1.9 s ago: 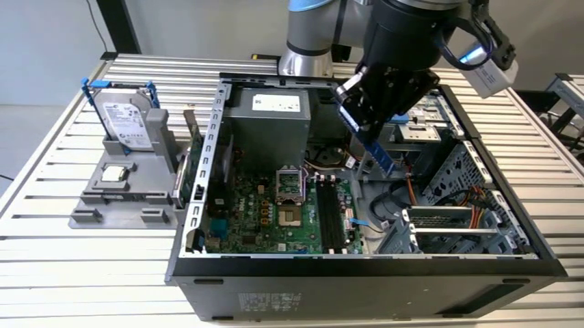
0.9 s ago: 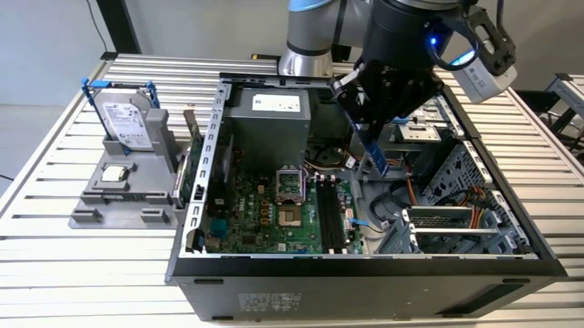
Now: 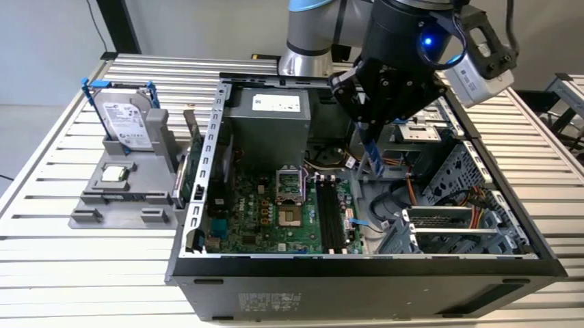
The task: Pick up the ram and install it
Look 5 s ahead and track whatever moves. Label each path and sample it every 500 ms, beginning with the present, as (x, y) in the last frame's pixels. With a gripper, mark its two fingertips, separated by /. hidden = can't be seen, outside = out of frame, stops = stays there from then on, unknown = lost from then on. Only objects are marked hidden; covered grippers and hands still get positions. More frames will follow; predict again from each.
RAM stick: (367, 138) (367, 139) (367, 142) (369, 148) (368, 149) (368, 151) (367, 153) (365, 156) (363, 160) (361, 164) (359, 168)
gripper: (368, 139)/(368, 139) (368, 139)/(368, 139) (369, 142)/(369, 142) (370, 147)/(370, 147) (369, 151)/(369, 151) (369, 151)/(369, 151) (368, 151)/(368, 151) (366, 154)/(366, 154) (365, 159)/(365, 159) (363, 163)/(363, 163) (362, 167)/(362, 167)

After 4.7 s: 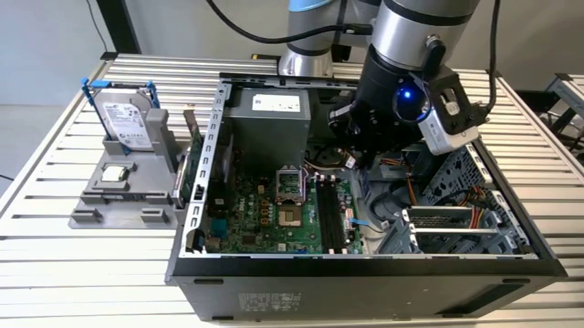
RAM stick: (360, 165) (359, 169) (357, 174) (355, 178) (354, 182) (352, 186) (350, 190) (349, 192) (348, 195) (346, 199) (345, 200)
gripper: (363, 165)/(363, 165) (361, 169)/(361, 169) (359, 173)/(359, 173) (358, 176)/(358, 176) (357, 181)/(357, 181) (355, 186)/(355, 186) (354, 190)/(354, 190) (353, 194)/(353, 194) (352, 197)/(352, 197) (350, 199)/(350, 199) (347, 201)/(347, 201)

